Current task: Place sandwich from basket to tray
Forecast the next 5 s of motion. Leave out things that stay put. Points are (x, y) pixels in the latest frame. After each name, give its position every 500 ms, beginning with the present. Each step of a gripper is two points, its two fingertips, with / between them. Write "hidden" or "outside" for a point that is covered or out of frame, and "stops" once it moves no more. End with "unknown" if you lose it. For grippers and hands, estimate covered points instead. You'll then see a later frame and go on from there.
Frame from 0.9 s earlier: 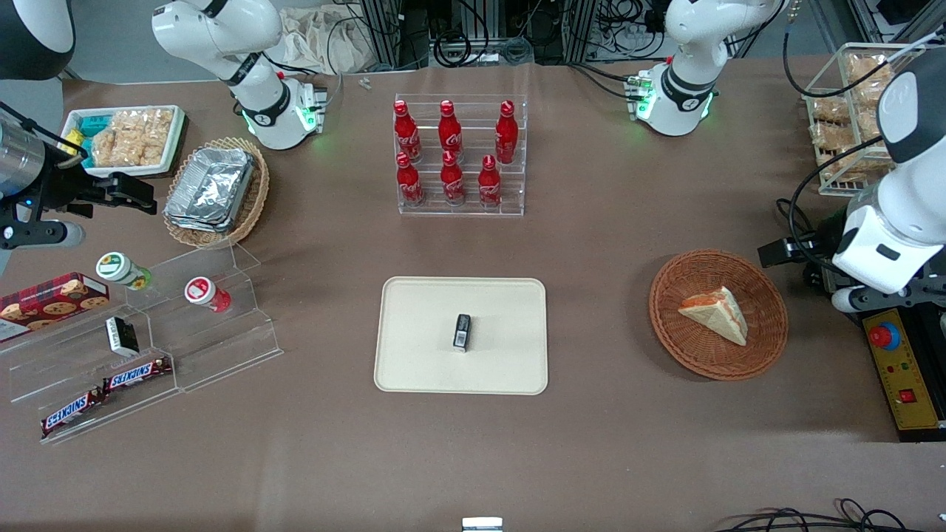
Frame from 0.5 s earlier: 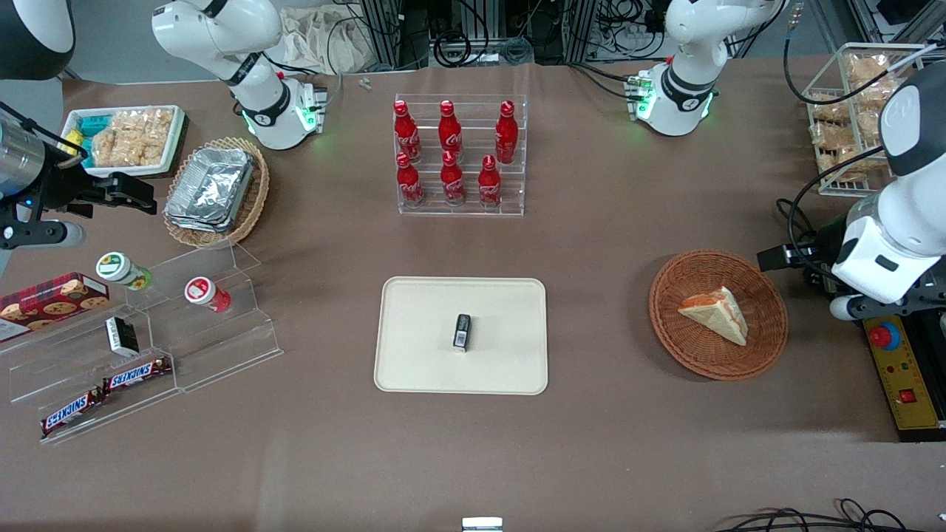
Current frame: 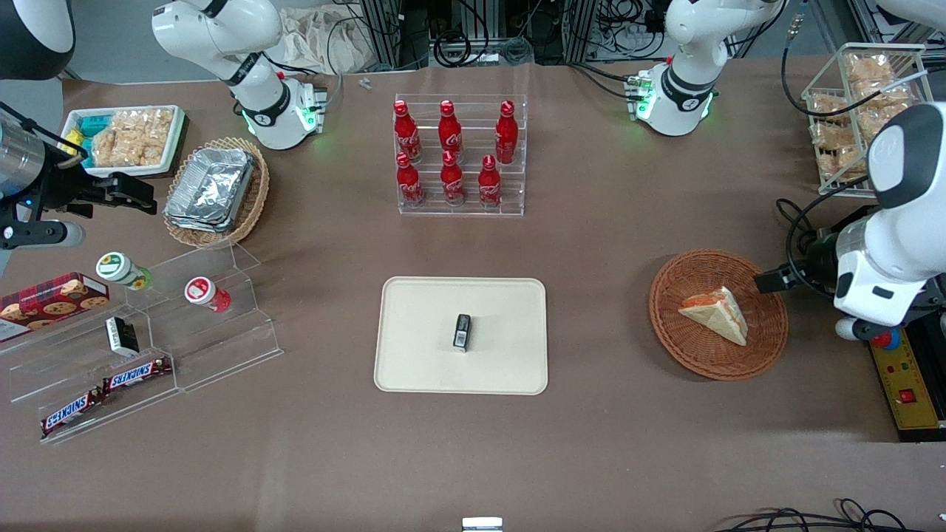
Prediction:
triangular sandwich: (717, 313) (717, 313) (717, 313) (717, 313) (717, 313) (721, 314) (745, 312) (767, 306) (668, 307) (563, 315) hidden
gripper: (762, 292)/(808, 271) (743, 314)/(779, 287) (732, 323)/(762, 294) (722, 329)/(748, 300) (715, 330)/(739, 301) (717, 328)/(726, 315) (752, 329)/(759, 319) (781, 314)/(789, 306) (673, 317)/(683, 311) (567, 327)/(577, 324) (531, 330)/(538, 329)

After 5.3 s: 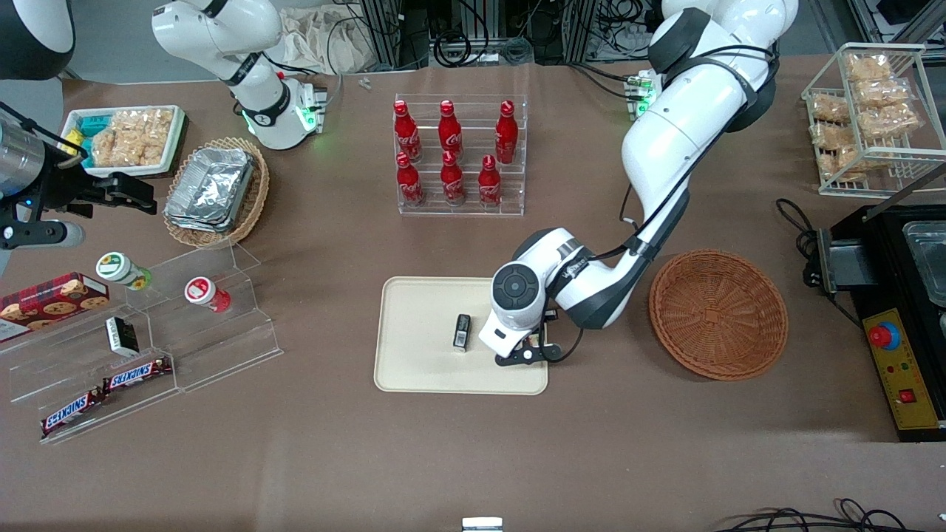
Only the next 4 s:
gripper: (523, 329)/(530, 328) (511, 338)/(528, 337) (502, 342)/(542, 337) (548, 353)/(592, 338) (625, 329)/(673, 307) (673, 294)/(722, 273) (728, 270)/(781, 253) (767, 252)/(824, 244) unknown

